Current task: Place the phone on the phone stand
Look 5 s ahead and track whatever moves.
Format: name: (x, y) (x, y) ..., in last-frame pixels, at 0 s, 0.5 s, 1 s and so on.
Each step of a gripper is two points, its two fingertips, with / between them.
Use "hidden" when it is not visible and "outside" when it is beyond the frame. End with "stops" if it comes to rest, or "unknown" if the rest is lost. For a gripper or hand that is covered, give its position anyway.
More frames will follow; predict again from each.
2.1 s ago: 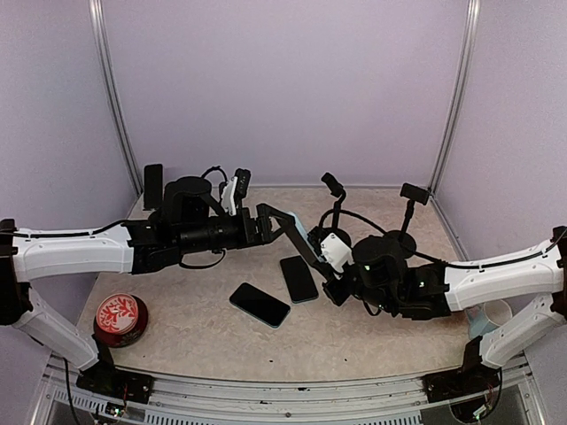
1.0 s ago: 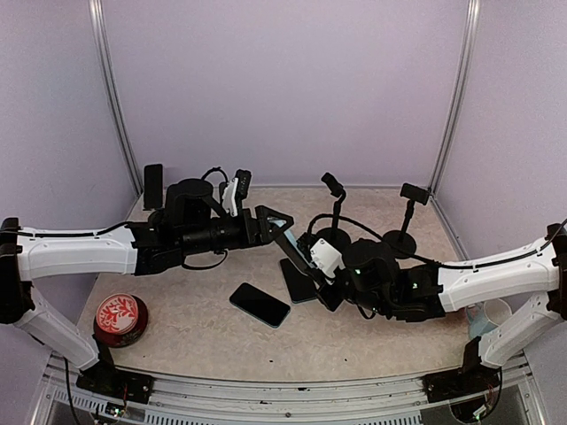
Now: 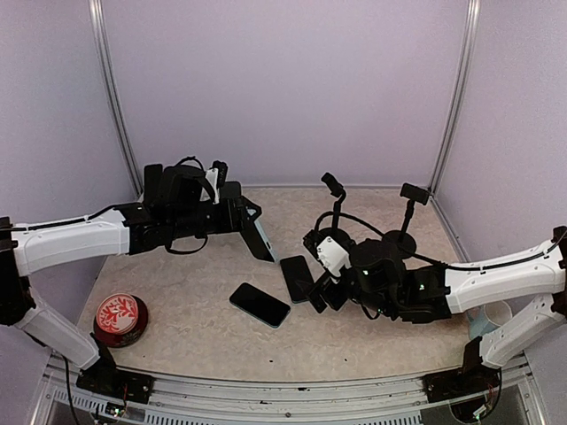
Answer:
phone with light blue case: (257, 236) (232, 208) (227, 201) (226, 191) stops
robot's left gripper: (234, 214)/(258, 210) (213, 191)/(239, 186) (209, 184)/(235, 179) (208, 175)/(234, 170) (208, 171)/(234, 167) (211, 173)/(237, 170) (212, 175)/(237, 171) (213, 176)/(238, 171) (214, 175)/(238, 170) (212, 174)/(239, 169) (213, 171)/(241, 164)
robot's right gripper: (297, 284)/(328, 252) (299, 284)/(330, 253) (301, 284)/(332, 255) (305, 287)/(336, 258) (305, 289)/(337, 259) (309, 288)/(340, 259) stops

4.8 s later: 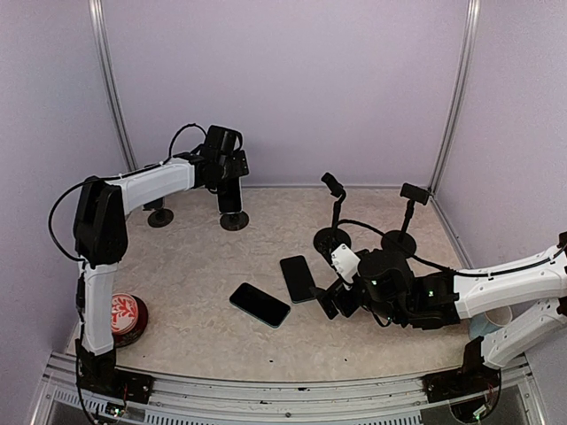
robot's left gripper: (213, 170)/(240, 164) (213, 172)/(244, 165) (203, 154)/(236, 144) (213, 173)/(247, 167) (225, 196)/(260, 194) (215, 223)/(250, 222) (210, 229)/(244, 228) (210, 230)/(244, 229) (207, 231)/(241, 230) (202, 229)/(237, 228) (202, 230)/(236, 228)
robot's right gripper: (311, 290)/(342, 261) (311, 290)/(342, 261) (311, 289)/(342, 261) (317, 276)/(350, 252) (331, 261)/(366, 245) (331, 269)/(365, 255) (335, 240)/(371, 231) (341, 189)/(375, 189) (329, 174)/(356, 180) (329, 179)/(350, 186) (329, 180)/(345, 187)

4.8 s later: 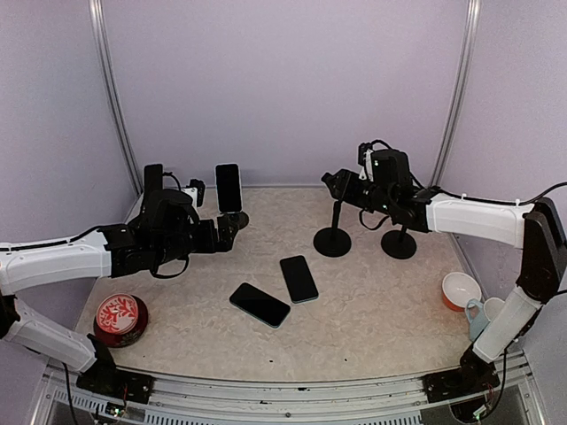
black clamp phone stand with round base: (333, 221) (333, 221) (331, 221) (332, 225) (330, 229) (319, 234) (327, 238) (330, 240) stops
robot's right gripper: (329, 181)/(345, 187) (328, 185)/(342, 191) (330, 190)/(336, 192) (338, 191)/(343, 193) (333, 197)/(336, 197) (330, 205)/(331, 204) (343, 206)/(344, 205) (344, 210)/(345, 209) (343, 209)/(345, 206) (345, 200)/(352, 196) (342, 197)/(358, 191)

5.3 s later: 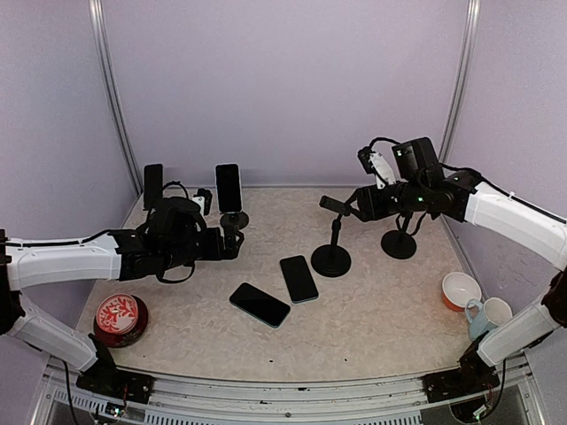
robot's right gripper: (345, 206)/(363, 202) (344, 206)/(359, 203) (340, 211)/(352, 209) (343, 210)/(351, 209) (344, 205)/(347, 203) (349, 201)/(351, 200) (350, 201)/(357, 198) (340, 215)/(367, 203) (336, 236)/(367, 222) (305, 269)/(336, 253) (289, 284)/(321, 270)

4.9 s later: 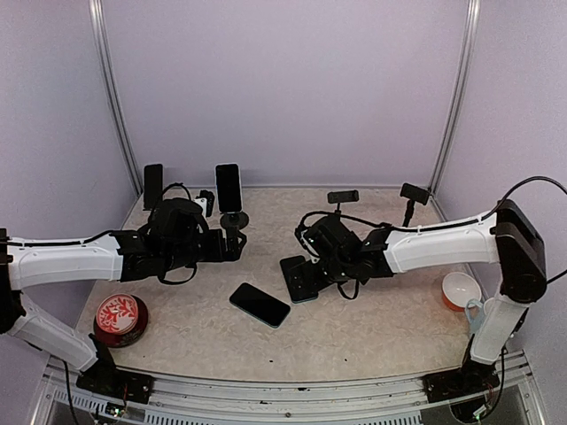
robot's right gripper: (291, 282)/(323, 267) (282, 283)/(314, 271) (281, 287)/(313, 276) (282, 289)/(313, 279) (285, 284)/(309, 277) (285, 282)/(306, 273) (274, 273)/(304, 258) (278, 284)/(309, 269) (278, 286)/(310, 273) (281, 287)/(313, 279) (285, 285)/(311, 278)

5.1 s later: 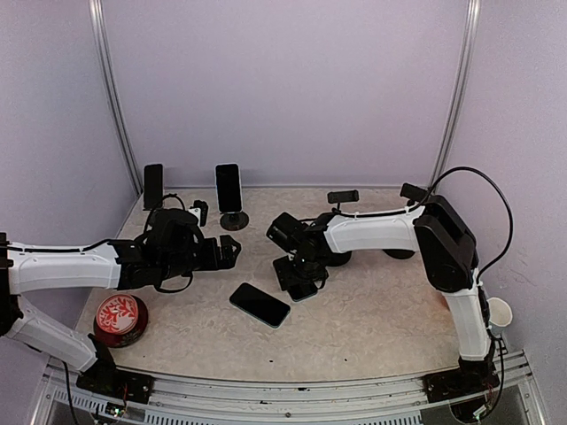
black phone: (295, 278) (295, 276) (294, 271) (283, 254) (276, 238) (269, 235) (264, 238) (264, 239) (261, 249) (263, 266) (272, 285)
robot's left gripper: (207, 249)/(239, 247) (207, 249)/(239, 247) (209, 252)/(242, 250) (222, 251)/(252, 249) (237, 251)/(259, 248) (246, 242)/(262, 239) (257, 238)/(260, 238) (258, 240)/(259, 240) (251, 244)/(252, 244) (255, 259)/(256, 259) (266, 275)/(266, 276)
robot's right gripper: (285, 285)/(311, 279) (286, 284)/(310, 277) (290, 280)/(313, 270) (280, 274)/(303, 259) (273, 257)/(297, 242) (265, 256)/(289, 240) (260, 260)/(285, 243) (253, 259)/(287, 236) (254, 271)/(280, 241) (272, 254)/(289, 223) (285, 252)/(293, 227)

